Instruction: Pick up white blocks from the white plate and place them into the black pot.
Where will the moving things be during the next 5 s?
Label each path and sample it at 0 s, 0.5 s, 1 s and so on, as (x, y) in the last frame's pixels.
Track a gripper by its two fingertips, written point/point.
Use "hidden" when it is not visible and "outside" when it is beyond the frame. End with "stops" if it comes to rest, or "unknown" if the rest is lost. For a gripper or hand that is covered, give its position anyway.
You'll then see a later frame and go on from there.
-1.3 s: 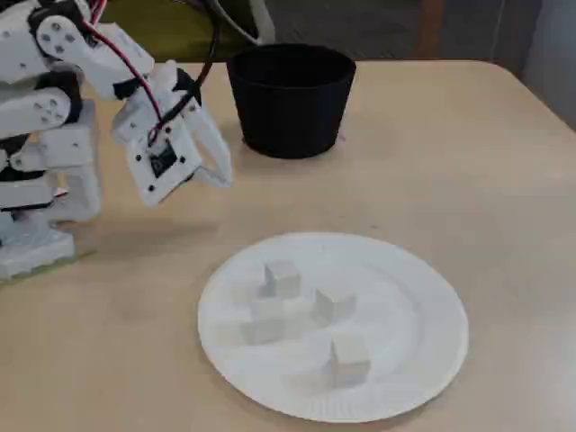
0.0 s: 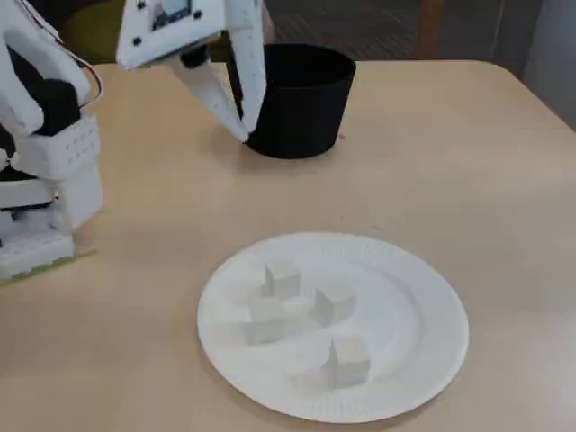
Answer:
white block: (350, 361) (350, 361) (350, 361) (350, 361) hidden hidden (462, 141) hidden (306, 38) hidden hidden
gripper: (252, 139)/(252, 139) (287, 209)/(287, 209) (285, 296)/(313, 293) (307, 339)/(370, 334) (318, 360)/(381, 354) (363, 365)/(389, 361) (424, 13)/outside (284, 7)/outside (293, 24)/outside (319, 51)/(319, 51) (237, 179)/(237, 179)

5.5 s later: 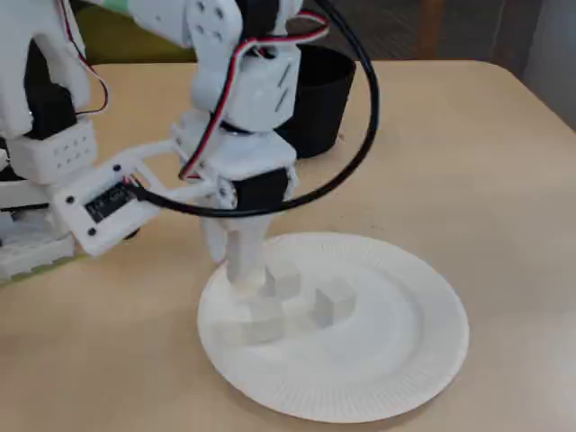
white block: (266, 320) (266, 320) (266, 320) (265, 323) (369, 121) (390, 4) (318, 28) (281, 62) (275, 84) (281, 93) hidden
gripper: (204, 254)/(216, 270) (232, 279)/(262, 315) (262, 298)/(282, 327) (256, 314)/(266, 330) (408, 214)/(431, 214) outside (316, 48)/(327, 38) (271, 67)/(280, 60) (266, 95)/(274, 88) (275, 102)/(283, 95) (284, 107)/(292, 101)

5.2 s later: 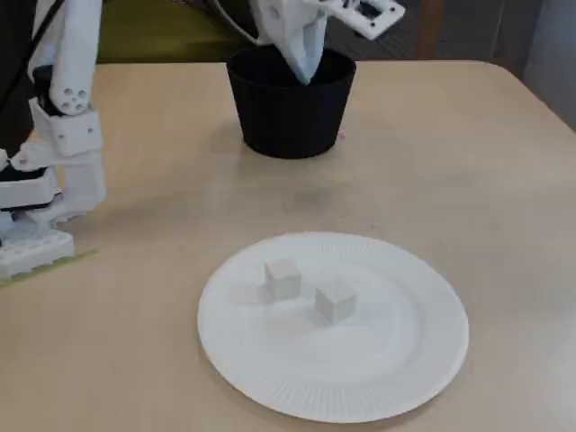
white block: (335, 301) (335, 301) (335, 301) (335, 301) (336, 301) (336, 301) (335, 284) (320, 155) (305, 26) (294, 36) (286, 73)
gripper: (310, 78)/(310, 78) (343, 27)/(343, 27) (322, 213)/(322, 213) (306, 262)/(326, 259) (291, 287)/(354, 281) (305, 306)/(357, 301) (325, 311)/(347, 310) (432, 28)/(454, 12) outside (292, 57)/(302, 49) (283, 80)/(292, 74)

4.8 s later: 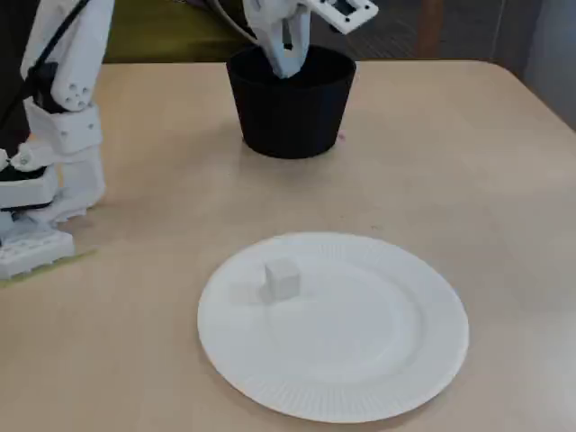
white block: (288, 63) (284, 87) hidden hidden hidden hidden hidden hidden hidden hidden hidden
white block: (282, 279) (282, 279) (282, 279) (282, 279) (282, 279) (282, 279) (282, 279) (282, 279) (282, 279) (288, 280) (297, 282)
gripper: (285, 75)/(294, 69) (282, 80)/(295, 71) (307, 46)/(307, 46) (331, 121)/(331, 121) (264, 176)/(264, 176) (224, 207)/(244, 232) (218, 230)/(245, 263) (232, 251)/(259, 280) (232, 246)/(261, 276) (229, 253)/(260, 287) (254, 277)/(267, 292)

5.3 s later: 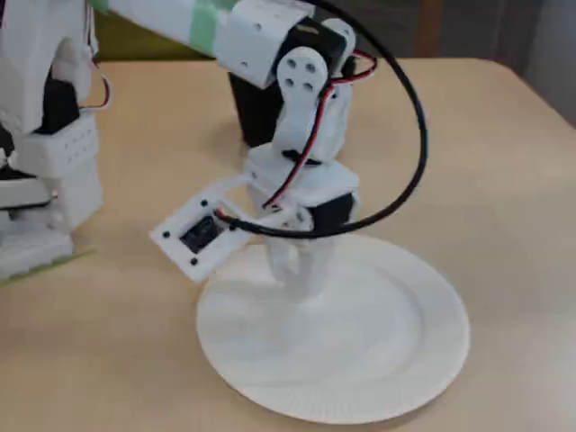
white block: (303, 283) (331, 305) (330, 304) (335, 295) (349, 290) hidden (299, 12) (282, 56) (267, 55) hidden hidden
gripper: (276, 282)/(290, 295) (302, 308)/(318, 322) (297, 300)/(322, 320) (298, 284)/(321, 299) (370, 266)/(393, 271) outside (288, 23)/(297, 8) (277, 62)/(285, 53) (266, 60)/(274, 51) (276, 48)/(277, 47) outside

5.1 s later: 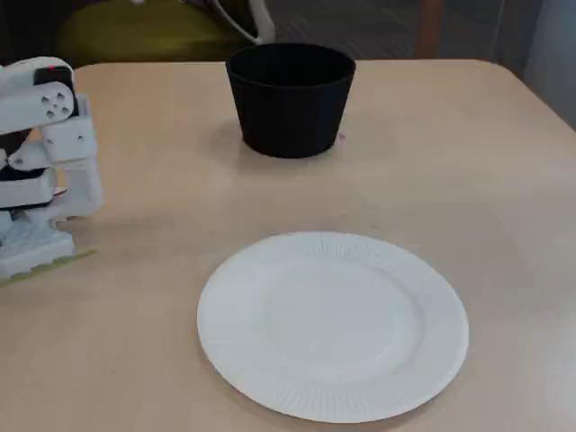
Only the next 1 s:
gripper: outside (236, 177)/(236, 177) (221, 202)/(221, 202)

